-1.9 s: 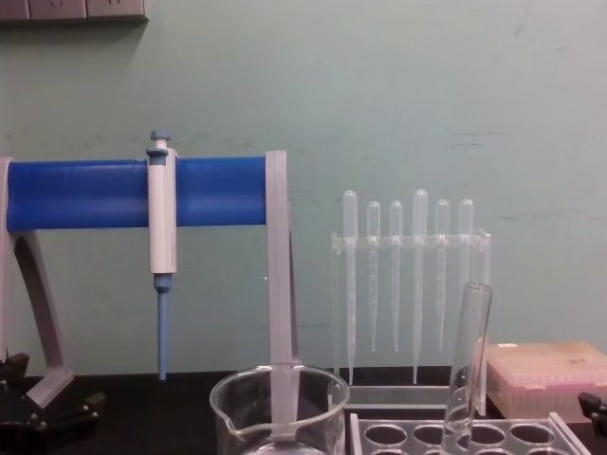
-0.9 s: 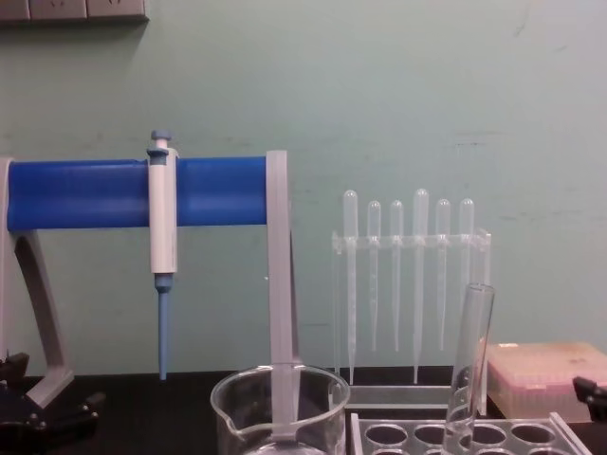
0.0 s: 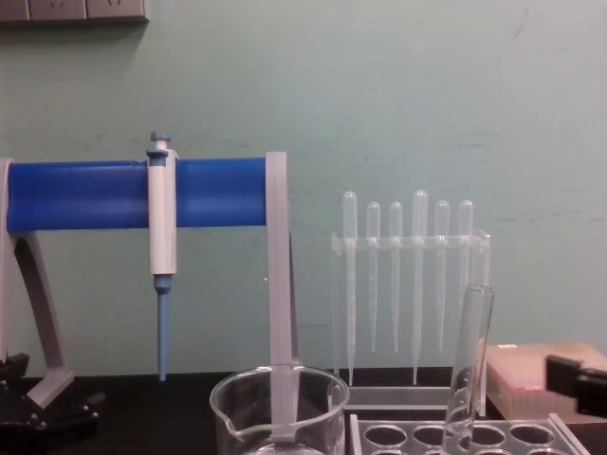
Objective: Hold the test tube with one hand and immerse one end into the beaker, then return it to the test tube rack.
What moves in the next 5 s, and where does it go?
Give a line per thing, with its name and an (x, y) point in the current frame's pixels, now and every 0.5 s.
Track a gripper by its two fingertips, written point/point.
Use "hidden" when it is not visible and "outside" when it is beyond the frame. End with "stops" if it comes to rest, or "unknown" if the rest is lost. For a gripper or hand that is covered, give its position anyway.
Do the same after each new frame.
glass test tube with liquid: (461, 417) (461, 417) (461, 417) (461, 417) (461, 417) (461, 417) (460, 409) (456, 366) (459, 329) (473, 305) (487, 280)
robot's right gripper: (554, 377)/outside (474, 366)/(544, 330) (440, 359)/(512, 336) (420, 363)/(494, 344) (428, 359)/(488, 343) (449, 353)/(473, 347) (455, 353)/(472, 349) (452, 318)/(468, 313) (458, 248)/(472, 242) (482, 212)/(492, 207) (486, 204)/(495, 200)

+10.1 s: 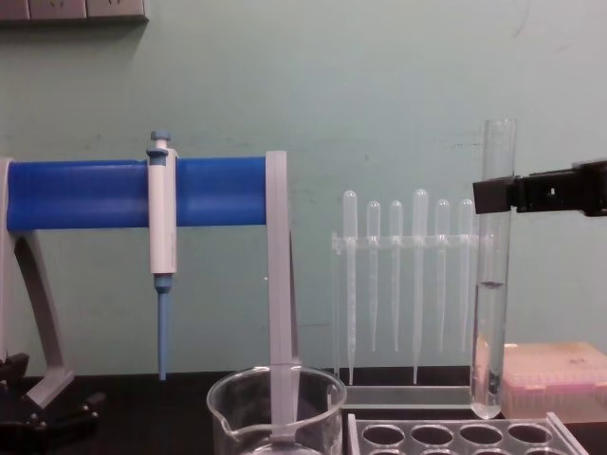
glass test tube with liquid: (493, 270) (493, 270) (493, 270) (473, 250) (382, 210) (300, 238) (279, 327) (285, 369) (293, 394) (295, 409) (297, 419)
robot's right gripper: (485, 202)/(494, 198) (485, 202)/(494, 198) (485, 202)/(494, 198) (476, 195)/(485, 191) (381, 125)/(390, 122) (286, 164)/(296, 160) (264, 265)/(275, 258) (271, 317)/(283, 308) (281, 332)/(292, 323) (282, 347)/(293, 337) (284, 360)/(295, 350)

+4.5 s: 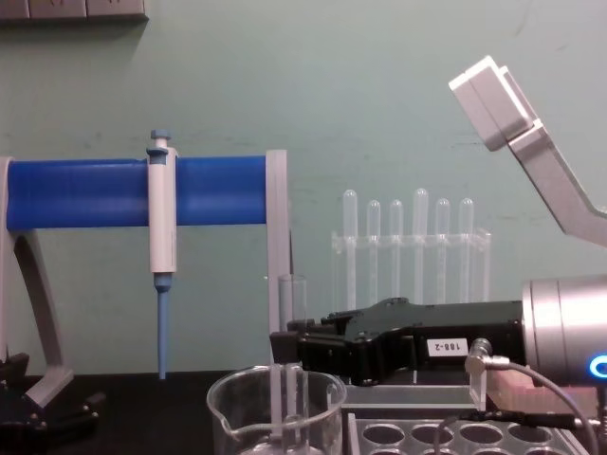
robot's right gripper: (282, 347)/(293, 337) (284, 360)/(295, 350) stops

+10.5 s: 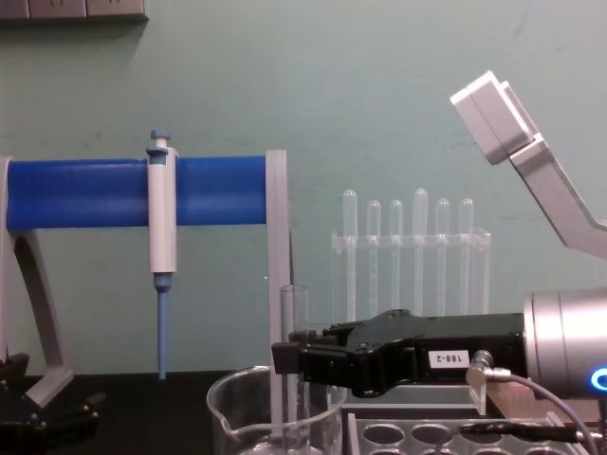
glass test tube with liquid: (296, 417) (296, 417) (296, 417) (296, 417) (296, 417) (296, 417) (296, 417) (294, 380) (308, 300) (365, 212) (479, 267)
robot's right gripper: (283, 359)/(295, 349) (283, 359)/(295, 349) (283, 359)/(295, 349) (283, 359)/(295, 349) (283, 359)/(295, 349) (283, 359)/(295, 349) (283, 359)/(295, 349) (283, 355)/(294, 345) (277, 241)/(288, 233) (358, 133)/(369, 128) (479, 214)/(488, 208)

